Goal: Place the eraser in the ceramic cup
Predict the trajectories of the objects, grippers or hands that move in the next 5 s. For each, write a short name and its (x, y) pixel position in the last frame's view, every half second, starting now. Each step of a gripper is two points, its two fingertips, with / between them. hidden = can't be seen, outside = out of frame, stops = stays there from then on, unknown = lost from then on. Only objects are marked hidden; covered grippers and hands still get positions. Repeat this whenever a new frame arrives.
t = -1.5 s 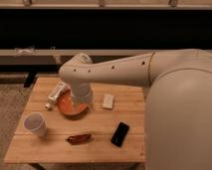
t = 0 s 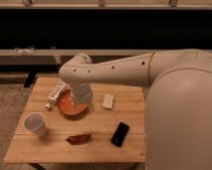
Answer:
robot's right gripper: (72, 112)/(93, 110) (72, 112)/(93, 110) (73, 112)/(94, 110) (94, 111)/(114, 111) (110, 115)/(130, 119) (112, 121)/(130, 127) (113, 125)/(131, 132) (114, 125)/(132, 133) (112, 126)/(129, 133) stops

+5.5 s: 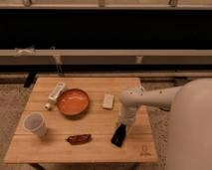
black rectangular eraser: (120, 134) (120, 133) (109, 125) (93, 114) (73, 110) (54, 113) (50, 113) (49, 113) (48, 112) (39, 108) (29, 109)
robot's right gripper: (114, 128)/(126, 133) (119, 129)/(121, 130) (108, 121)/(110, 122) (90, 112)/(93, 112) (69, 108)/(72, 107) (51, 112)/(54, 110) (46, 112)/(49, 111) (45, 112)/(48, 111) (44, 111)/(47, 109) (35, 108)/(37, 106) (24, 108)/(27, 106)

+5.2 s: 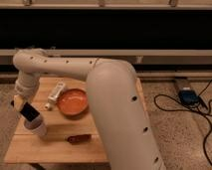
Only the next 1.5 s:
black rectangular eraser: (25, 109) (24, 112) (26, 113) (35, 124)
robot's right gripper: (18, 110)/(21, 108) (14, 115)/(21, 110) (9, 121)/(28, 106) (8, 122)/(29, 106)

